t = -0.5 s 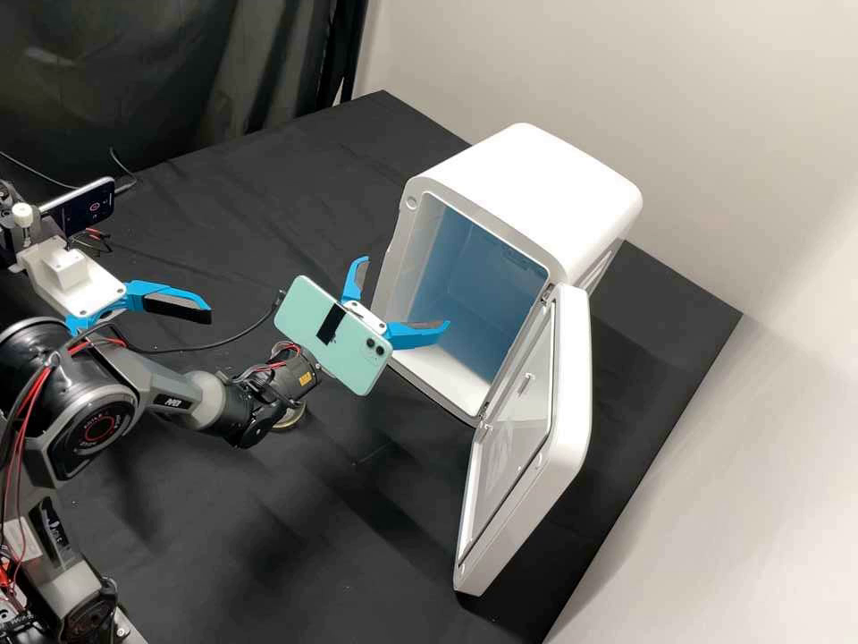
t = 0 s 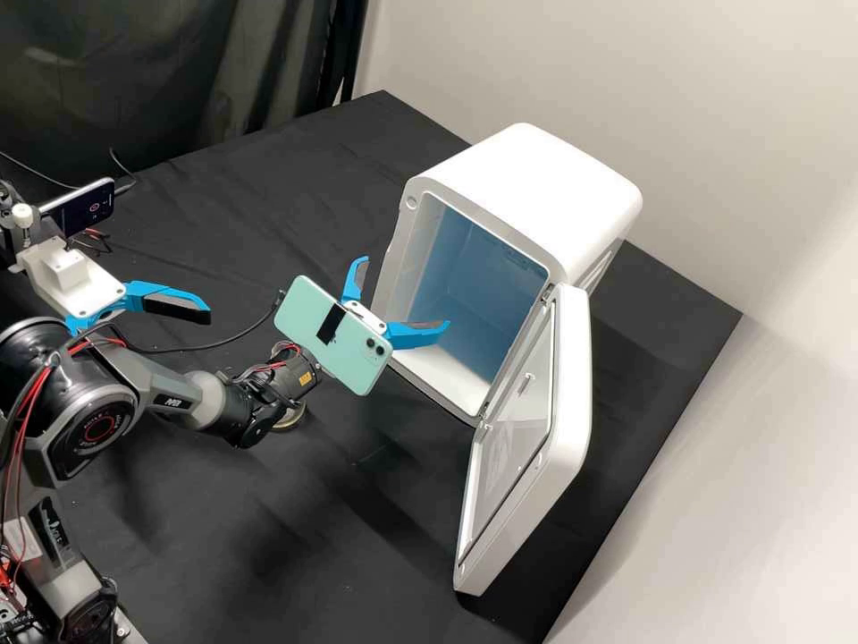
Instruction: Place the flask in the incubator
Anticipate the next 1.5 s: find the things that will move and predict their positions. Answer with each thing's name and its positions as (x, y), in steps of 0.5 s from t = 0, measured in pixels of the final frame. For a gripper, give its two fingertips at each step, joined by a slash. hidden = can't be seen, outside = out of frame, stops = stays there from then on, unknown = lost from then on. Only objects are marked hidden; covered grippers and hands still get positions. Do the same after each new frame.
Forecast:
robot's left gripper: (88, 380)/(200, 311) (96, 358)/(197, 295) (105, 340)/(199, 281) (103, 329)/(195, 273)

